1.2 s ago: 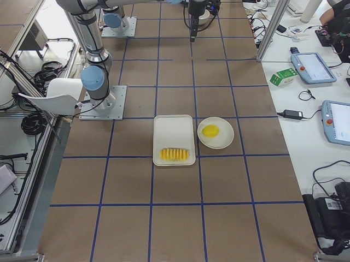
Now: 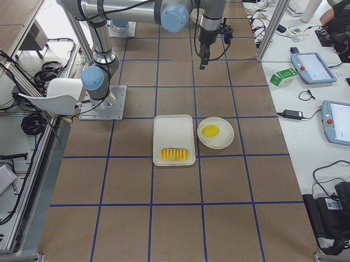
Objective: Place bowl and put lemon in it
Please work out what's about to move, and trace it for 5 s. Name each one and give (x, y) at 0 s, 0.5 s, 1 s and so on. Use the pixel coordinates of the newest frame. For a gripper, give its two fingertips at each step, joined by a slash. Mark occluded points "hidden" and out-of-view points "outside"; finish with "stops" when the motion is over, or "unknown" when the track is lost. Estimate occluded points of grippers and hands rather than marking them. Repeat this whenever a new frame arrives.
white bowl: (200, 17) (200, 17) (200, 17) (200, 17) (200, 17) (200, 17) (201, 20) (199, 35) (198, 50) (197, 54) (197, 54)
yellow lemon: (210, 131) (210, 131) (210, 131) (210, 131) (210, 131) (210, 131) (208, 127) (206, 109) (204, 92) (202, 65) (198, 36)
right gripper: (202, 69)/(204, 63) (208, 93)/(211, 87) (213, 117)/(217, 111) (217, 131)/(221, 125) (218, 136)/(221, 129) (217, 137)/(220, 131) (214, 133)/(217, 127) (212, 115)/(215, 109) (211, 98)/(214, 92) (207, 71)/(209, 65) (202, 41)/(203, 36)
left gripper: outside outside (200, 14)/(200, 10) (199, 14)/(199, 11) (199, 14)/(199, 11) (200, 14)/(200, 11) (200, 17)/(200, 15) (198, 32)/(198, 29) (195, 47)/(195, 43) outside outside

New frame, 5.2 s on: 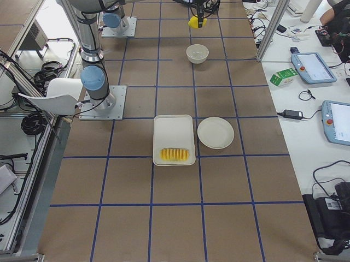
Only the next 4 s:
yellow lemon: (197, 22) (198, 31) (199, 39) (199, 47) (197, 53) stops
right gripper: (200, 27)/(201, 22) (201, 35)/(202, 31) (203, 43)/(203, 39) (203, 51)/(203, 46) (200, 56)/(201, 51) (200, 56)/(201, 51) (198, 49)/(198, 43) (196, 41)/(196, 35) (194, 33)/(194, 28)

